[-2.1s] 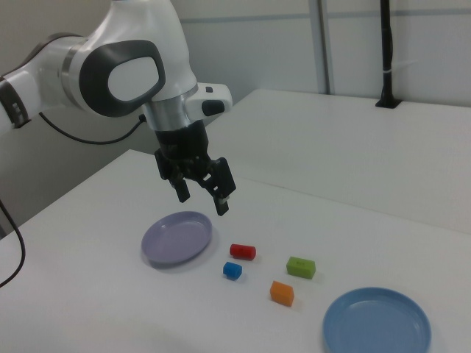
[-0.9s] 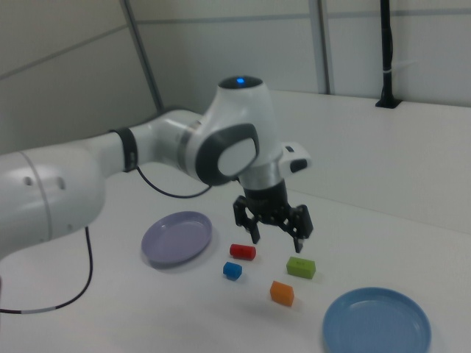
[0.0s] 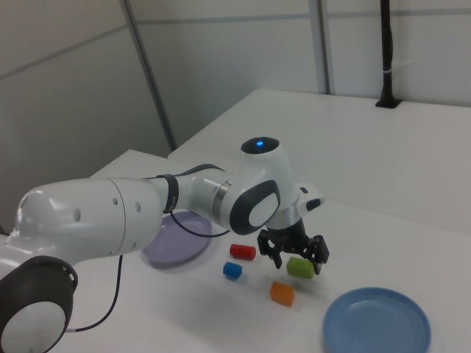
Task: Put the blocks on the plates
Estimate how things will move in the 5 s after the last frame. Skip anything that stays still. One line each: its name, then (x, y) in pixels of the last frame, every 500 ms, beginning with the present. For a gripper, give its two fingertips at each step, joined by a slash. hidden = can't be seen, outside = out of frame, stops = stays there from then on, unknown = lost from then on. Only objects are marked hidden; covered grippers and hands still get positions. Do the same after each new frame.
green block: (301, 268) (310, 261) (320, 255) (335, 266) (359, 301) (369, 313) stops
orange block: (282, 293) (282, 293) (282, 293) (282, 293) (282, 293) (282, 293) (282, 293) (282, 293) (281, 293) (304, 302) (330, 311)
gripper: (317, 272)/(282, 267) (320, 275)/(288, 270) (320, 259)/(296, 254) (369, 286)/(342, 275) (384, 326)/(358, 312) (390, 318)/(352, 299) (337, 295)/(300, 279) (295, 295)/(261, 283) (298, 301)/(269, 291) (297, 294)/(278, 288) (349, 301)/(328, 292)

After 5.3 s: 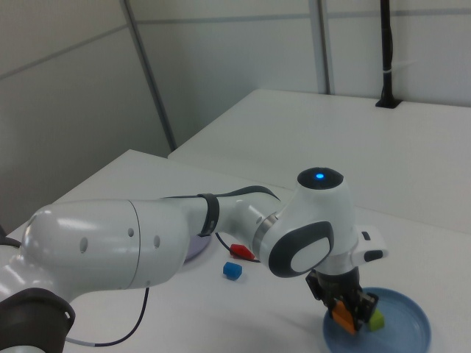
red cylinder block: (243, 252) (243, 252) (243, 252) (243, 252) (243, 252) (249, 252) (279, 255) (309, 258) (325, 261) (305, 259) (219, 232)
gripper: (358, 326)/(336, 316) (365, 326)/(332, 311) (340, 287)/(303, 275) (292, 250)/(257, 244) (260, 247)/(227, 245) (259, 250)/(229, 249) (256, 249)/(234, 248) (290, 235)/(266, 233) (370, 284)/(341, 276) (308, 250)/(283, 246) (219, 223)/(198, 222)

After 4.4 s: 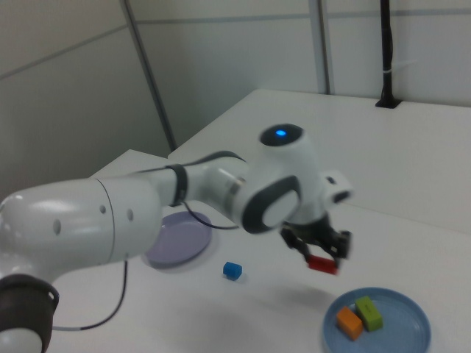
red cylinder block: (323, 265) (237, 237) (196, 228) (189, 233) (182, 238) stops
blue cube: (233, 271) (233, 271) (233, 271) (233, 271) (233, 271) (233, 271) (233, 271) (233, 271) (219, 265) (195, 254) (171, 243)
gripper: (338, 266)/(311, 260) (230, 225)/(209, 223) (195, 228)/(176, 229) (189, 230)/(169, 231) (203, 226)/(175, 227) (243, 250)/(214, 247) (239, 272)/(215, 268) (241, 275)/(219, 271) (238, 268)/(226, 266) (197, 238)/(185, 237) (180, 247)/(168, 247)

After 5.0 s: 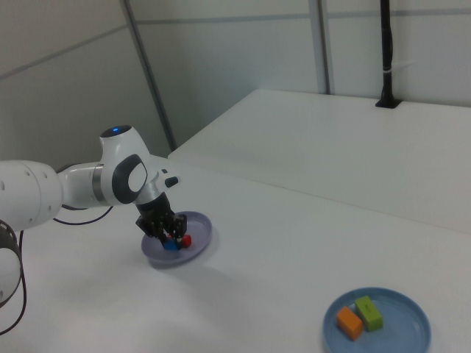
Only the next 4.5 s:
gripper: (180, 247)/(168, 247) (185, 245)/(163, 244) (194, 232)/(166, 230) (213, 213)/(185, 207) (219, 206)/(188, 195) (212, 217)/(182, 205) (216, 218)/(186, 205) (219, 213)/(188, 200) stops

